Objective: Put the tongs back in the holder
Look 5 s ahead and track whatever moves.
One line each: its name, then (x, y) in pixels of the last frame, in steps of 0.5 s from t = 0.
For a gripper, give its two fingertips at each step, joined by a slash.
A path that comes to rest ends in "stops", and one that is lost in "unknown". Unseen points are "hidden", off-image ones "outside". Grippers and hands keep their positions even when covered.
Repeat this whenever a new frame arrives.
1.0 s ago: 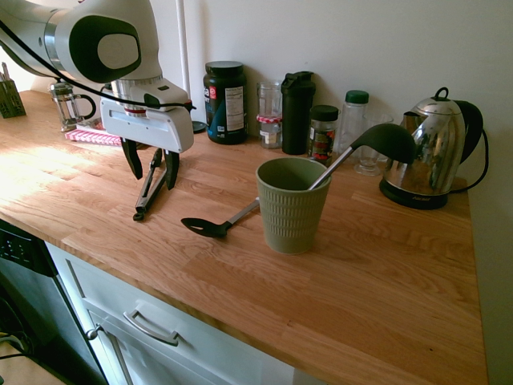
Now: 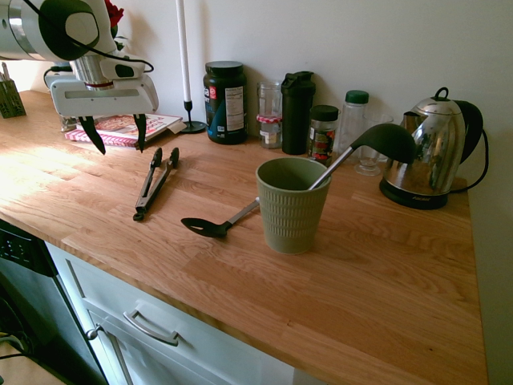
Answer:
black-tipped metal tongs: (156, 182) (156, 182) (156, 182) (156, 182) (160, 173) (166, 155) (175, 134) (196, 98) (229, 59) (278, 46) (300, 112)
robot gripper: (104, 155)/(142, 153) (122, 166)/(155, 164) (136, 172)/(162, 170) (145, 173)/(159, 171) (152, 162)/(159, 161) (160, 140)/(166, 141) (168, 118)/(173, 120) (180, 89)/(185, 90) (188, 67)/(193, 68) outside (285, 95)/(291, 98)

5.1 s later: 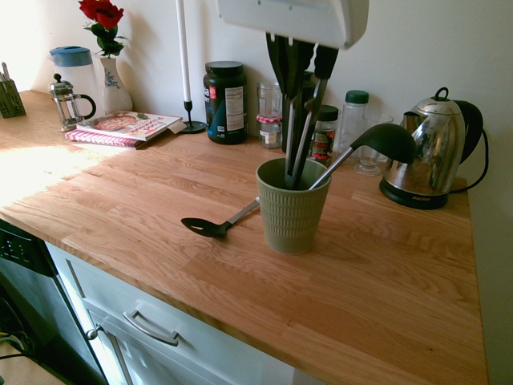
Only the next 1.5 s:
black-tipped metal tongs: (303, 121) (298, 148) (314, 151) (326, 150)
robot gripper: (285, 95)/(291, 98) (279, 127)/(287, 129) (218, 94)/(239, 100) (178, 67)/(208, 76)

